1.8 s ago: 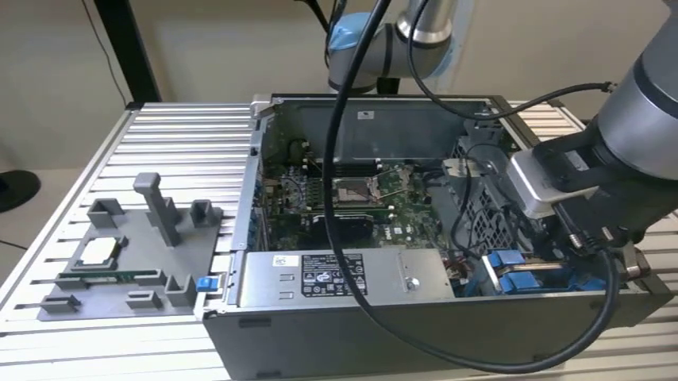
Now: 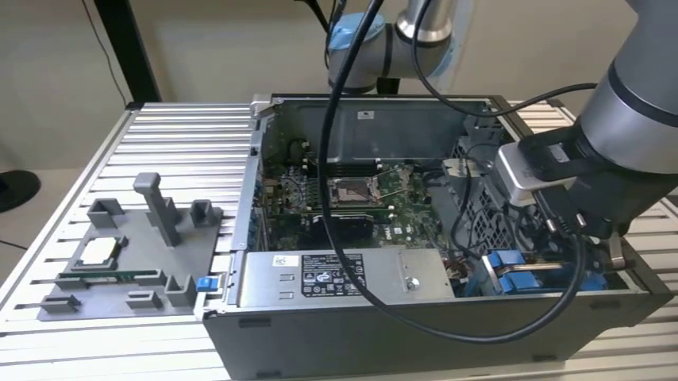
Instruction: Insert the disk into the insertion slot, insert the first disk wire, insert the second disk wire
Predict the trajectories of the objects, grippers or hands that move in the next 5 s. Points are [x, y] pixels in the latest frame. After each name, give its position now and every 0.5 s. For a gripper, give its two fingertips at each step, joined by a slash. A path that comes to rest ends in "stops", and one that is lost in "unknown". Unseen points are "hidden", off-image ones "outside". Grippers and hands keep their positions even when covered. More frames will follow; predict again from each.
gripper: [543, 241]/[543, 241] [546, 241]/[546, 241] [547, 242]/[547, 242] [547, 243]/[547, 243] [546, 244]/[546, 244] [546, 244]/[546, 244] [546, 245]/[546, 245] [546, 246]/[546, 246] [544, 249]/[544, 249] [531, 212]/[567, 280] [538, 201]/[577, 270]

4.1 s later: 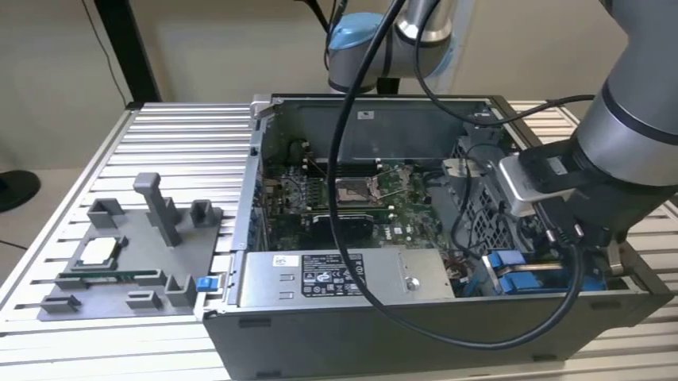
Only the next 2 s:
gripper: [544, 249]/[544, 249] [532, 211]/[568, 279] [540, 198]/[579, 268] [548, 183]/[592, 254] [556, 172]/[601, 244]

